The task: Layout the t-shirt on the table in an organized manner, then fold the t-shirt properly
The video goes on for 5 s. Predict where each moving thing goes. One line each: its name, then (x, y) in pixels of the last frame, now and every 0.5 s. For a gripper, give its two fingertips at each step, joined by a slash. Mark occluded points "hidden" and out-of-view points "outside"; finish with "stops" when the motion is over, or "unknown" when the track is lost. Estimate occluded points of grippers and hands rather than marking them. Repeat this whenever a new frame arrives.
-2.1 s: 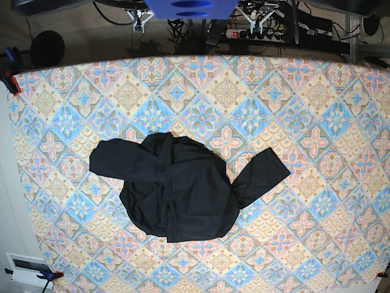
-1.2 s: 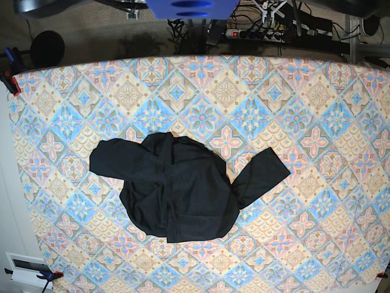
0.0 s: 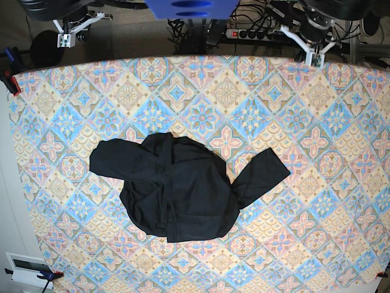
black long-sleeved t-shirt: (184, 186) (184, 186) (184, 186) (184, 185) (222, 174) (274, 157) (283, 153) stops
robot's left gripper: (294, 58)/(293, 58) (268, 139)/(267, 139) (236, 188)/(224, 187) (201, 188)/(194, 187) (278, 193)/(276, 193) (346, 130)/(345, 131) (347, 99)/(340, 105) (341, 95)/(334, 102) (338, 93)/(331, 100) (338, 91)/(331, 98) (338, 97)/(331, 104)
robot's right gripper: (88, 35)/(88, 35) (97, 58)/(97, 58) (106, 73)/(106, 73) (106, 72)/(106, 72) (105, 86)/(105, 86) (142, 102)/(142, 102) (180, 128)/(174, 130) (210, 136)/(204, 139) (233, 141)/(226, 146) (233, 147)/(222, 153) (216, 146)/(216, 146)

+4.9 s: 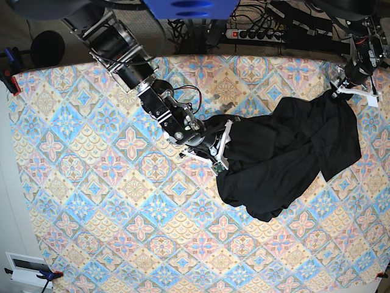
black long-sleeved t-shirt: (284, 152) (284, 150) (285, 145) (284, 143) (284, 143) (284, 143) (285, 143) (285, 143) (280, 145) (240, 154) (197, 161)
robot's left gripper: (338, 97)/(331, 103) (339, 106)/(332, 113) (340, 113)/(333, 119) (341, 107)/(334, 114) (341, 107)/(333, 113) (341, 107)/(333, 113) (341, 107)/(333, 113) (341, 107)/(333, 114) (342, 113)/(334, 119) (343, 130)/(335, 136) (304, 158)/(294, 162)
robot's right gripper: (226, 141)/(218, 145) (211, 113)/(211, 113) (217, 66)/(217, 67) (240, 129)/(227, 145) (239, 150)/(225, 160) (219, 165)/(203, 171) (237, 159)/(222, 165) (232, 158)/(228, 159) (198, 182)/(197, 182) (118, 186)/(118, 186) (76, 185)/(75, 185)

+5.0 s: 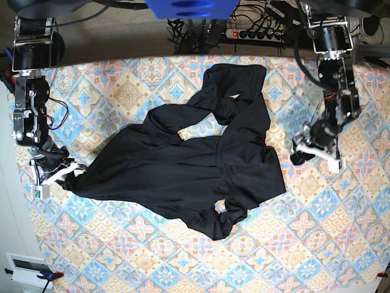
robot's left gripper: (304, 158)/(294, 162) (246, 174)/(235, 175) (270, 178)/(270, 178) (308, 162)/(307, 162) (251, 175)/(235, 177) (221, 177)/(217, 177) (283, 176)/(282, 176) (227, 178)/(215, 178) (226, 178)/(211, 176) (236, 172)/(234, 172) (269, 168)/(268, 168)
robot's right gripper: (76, 185)/(75, 185) (73, 184)/(72, 184) (73, 176)/(73, 176) (72, 176)/(71, 176) (75, 176)/(75, 176) (80, 174)/(80, 174) (77, 172)/(77, 172) (78, 173)/(77, 173) (77, 172)/(77, 172) (76, 166)/(76, 166) (72, 176)/(71, 176)

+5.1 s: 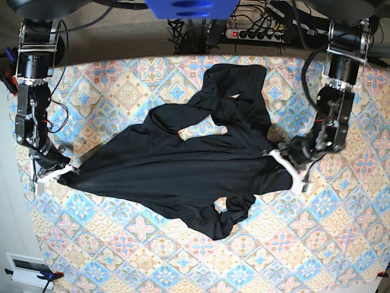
black long-sleeved t-shirt: (197, 160) (198, 156) (199, 154) (201, 154) (201, 154) (201, 154) (205, 159) (207, 161) stops
robot's left gripper: (275, 168)/(274, 168) (325, 144)/(324, 144) (362, 152)/(361, 152) (363, 176)/(354, 181) (300, 175)/(289, 178) (245, 178)/(233, 177) (247, 211)/(246, 211) (266, 279)/(265, 279) (276, 234)/(274, 234) (314, 197)/(302, 201) (317, 174)/(306, 179)
robot's right gripper: (69, 179)/(68, 179) (54, 178)/(54, 178) (54, 177)/(53, 177) (54, 178)/(54, 178) (55, 177)/(55, 177) (55, 177)/(54, 177) (57, 173)/(56, 173) (65, 172)/(64, 172) (65, 171)/(64, 171) stops

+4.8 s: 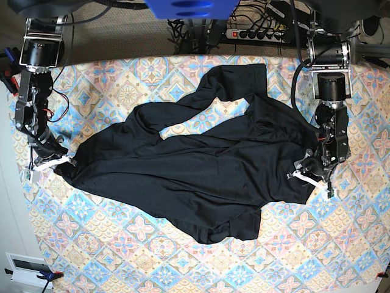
robot's left gripper: (310, 178)/(299, 182) (312, 171)/(301, 175) (306, 172)/(304, 173) (320, 163)/(319, 163) (342, 124)/(341, 124) (349, 148)/(345, 150) (317, 141)/(309, 145) (307, 123)/(306, 124) (301, 104)/(299, 105) (324, 118)/(315, 123) (335, 141)/(326, 148)
robot's right gripper: (66, 170)/(66, 170) (71, 169)/(71, 169) (72, 169)/(71, 169) (71, 170)/(71, 170) (67, 166)/(66, 166) (65, 165)/(65, 165) (63, 161)/(62, 161) (62, 162)/(62, 162) (62, 162)/(62, 162) (63, 162)/(62, 162) (70, 160)/(70, 160)

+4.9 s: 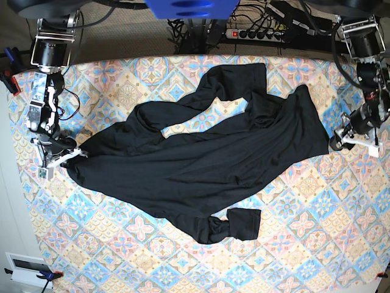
black long-sleeved t-shirt: (205, 157) (205, 157) (219, 165) (233, 172) stops
robot's left gripper: (339, 141)/(330, 148) (309, 147)/(307, 149) (330, 205)/(330, 205) (356, 246)/(355, 247) (361, 223)/(349, 230) (343, 153)/(332, 160) (335, 148)/(325, 156) (328, 156)/(318, 163) (322, 158)/(311, 165) (331, 158)/(321, 165) (324, 146)/(315, 153)
robot's right gripper: (69, 161)/(69, 161) (67, 158)/(64, 156) (62, 161)/(57, 159) (62, 169)/(57, 167) (63, 165)/(58, 164) (65, 160)/(60, 158) (80, 159)/(75, 157) stops

